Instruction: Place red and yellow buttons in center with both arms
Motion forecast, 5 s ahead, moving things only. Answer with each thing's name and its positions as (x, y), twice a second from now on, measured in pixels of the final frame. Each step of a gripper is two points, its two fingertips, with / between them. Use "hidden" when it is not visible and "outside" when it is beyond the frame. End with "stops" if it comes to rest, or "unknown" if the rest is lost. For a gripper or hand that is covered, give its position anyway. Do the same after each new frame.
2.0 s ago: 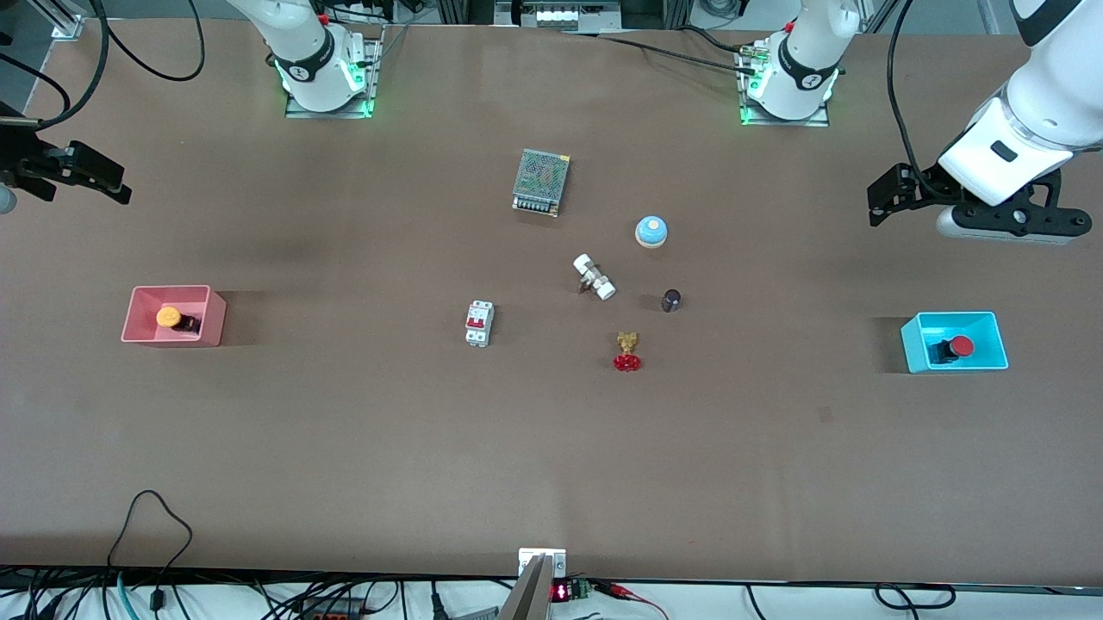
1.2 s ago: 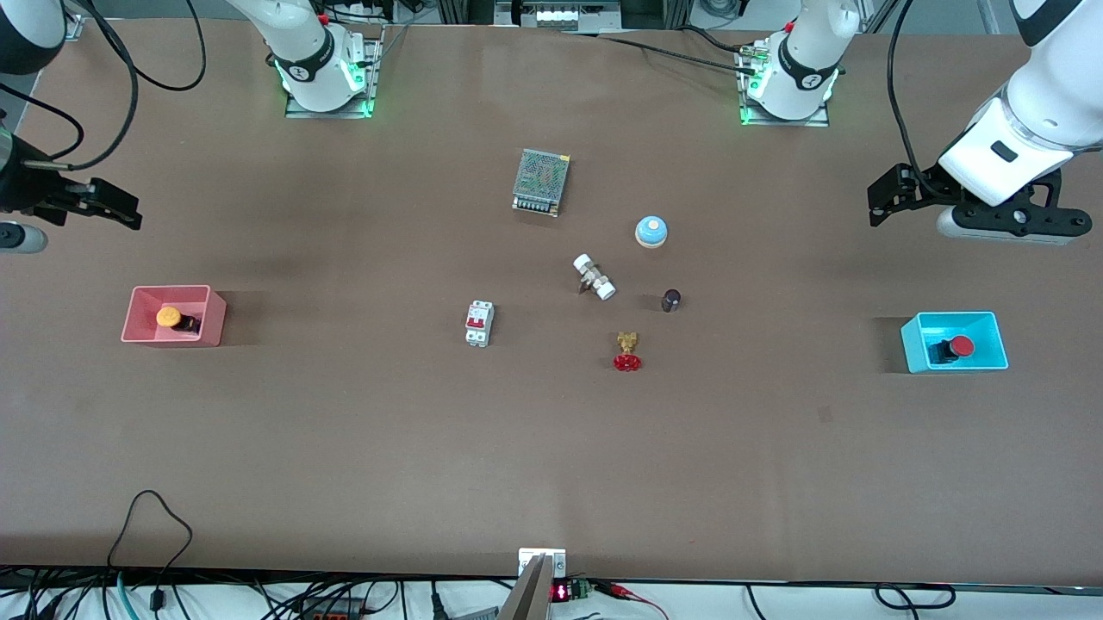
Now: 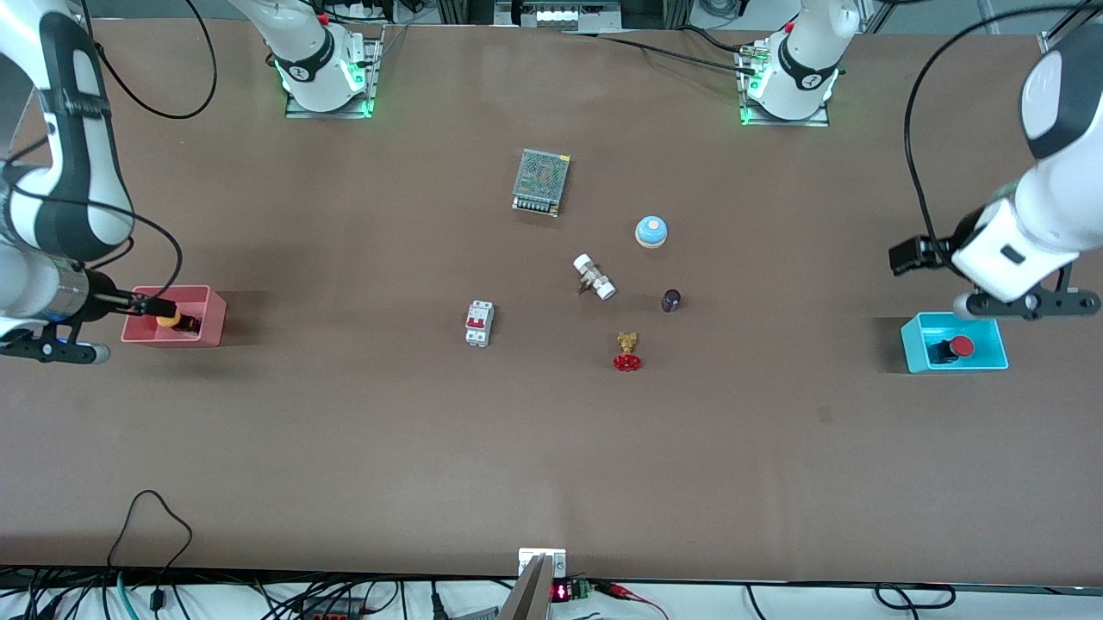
yellow push button: (176, 320) (176, 320) hidden hidden hidden hidden hidden hidden hidden hidden (316, 321)
robot's left gripper: (897, 269)/(965, 268) (962, 338)/(1024, 336) (968, 373)/(1025, 376) (958, 363)/(1004, 364) (957, 354)/(991, 355) (947, 351)/(980, 352) (940, 351)/(970, 352) (946, 352)/(965, 353) (980, 339)/(1000, 340) (900, 320)/(922, 322) (774, 310)/(795, 311)
robot's right gripper: (116, 304)/(170, 311) (132, 314)/(181, 320) (149, 314)/(191, 320) (155, 313)/(190, 317) (152, 316)/(188, 319) (151, 318)/(186, 322) (159, 318)/(189, 321) (165, 318)/(184, 320) (144, 319)/(164, 320) (174, 318)/(195, 318) (305, 320)/(325, 324)

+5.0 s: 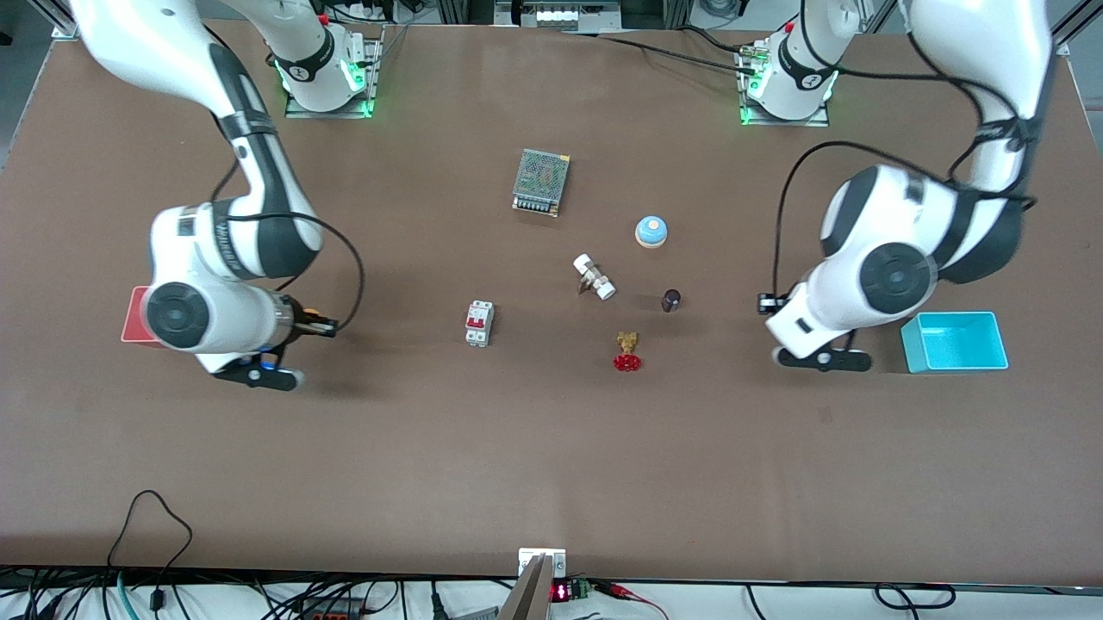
yellow push button: (315, 320) (348, 329) (364, 331) (380, 332) stops
robot's left gripper: (775, 310)/(797, 311) (723, 307)/(742, 306) (710, 302)/(728, 300) (706, 299)/(731, 296) (700, 298)/(745, 292) (745, 282)/(801, 281) (836, 265)/(908, 275) (905, 248)/(982, 263) (923, 226)/(997, 235) (904, 217)/(977, 228) (907, 223)/(979, 231)
robot's right gripper: (304, 320)/(324, 324) (337, 328)/(355, 333) (369, 331)/(386, 336) (371, 331)/(390, 338) (338, 336)/(385, 352) (233, 296)/(290, 311) (82, 259)/(148, 267) (15, 244)/(83, 247) (40, 227)/(107, 229) (33, 211)/(101, 215) (48, 196)/(114, 200)

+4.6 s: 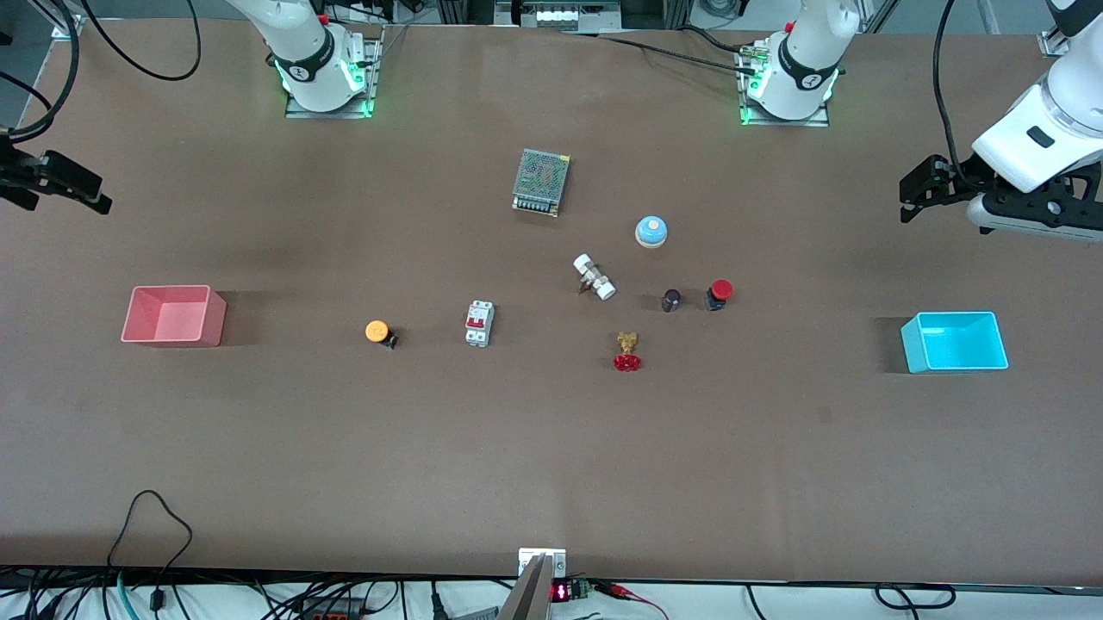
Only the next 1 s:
robot's right gripper: (37, 205)/(105, 208) (50, 195)/(117, 199) (47, 183)/(114, 187)

